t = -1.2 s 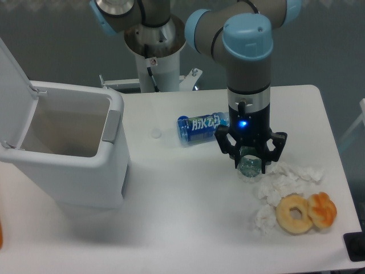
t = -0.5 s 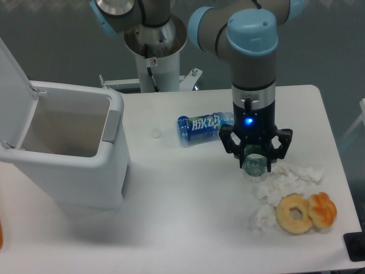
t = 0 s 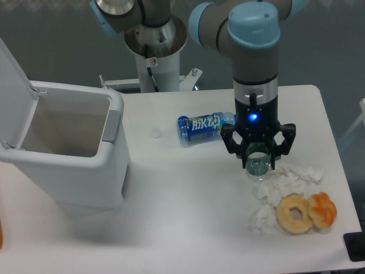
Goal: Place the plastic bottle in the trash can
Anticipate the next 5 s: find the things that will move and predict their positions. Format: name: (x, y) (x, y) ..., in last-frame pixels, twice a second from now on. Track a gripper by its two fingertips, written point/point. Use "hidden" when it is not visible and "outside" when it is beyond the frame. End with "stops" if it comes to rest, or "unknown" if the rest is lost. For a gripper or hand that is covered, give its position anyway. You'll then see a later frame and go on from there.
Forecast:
clear plastic bottle with green label: (258, 156) (249, 142) (210, 111) (148, 92) (99, 98) (81, 110) (70, 121) (65, 126) (65, 126) (65, 128) (72, 148)
gripper: (272, 166)/(246, 165) (267, 151)/(239, 154) (231, 112)/(200, 114) (154, 99)/(119, 93) (111, 110)/(78, 101) (94, 125)/(62, 116) (87, 139)/(55, 130) (79, 144)/(48, 134) (79, 143)/(48, 133) (79, 145)/(48, 135) (80, 148)/(47, 137)

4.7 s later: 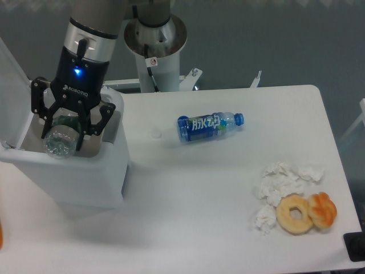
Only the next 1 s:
clear plastic bottle with green label: (65, 130) (73, 151) hidden
gripper: (79, 146)/(47, 136) (81, 148)/(46, 136) (89, 145)/(45, 130)

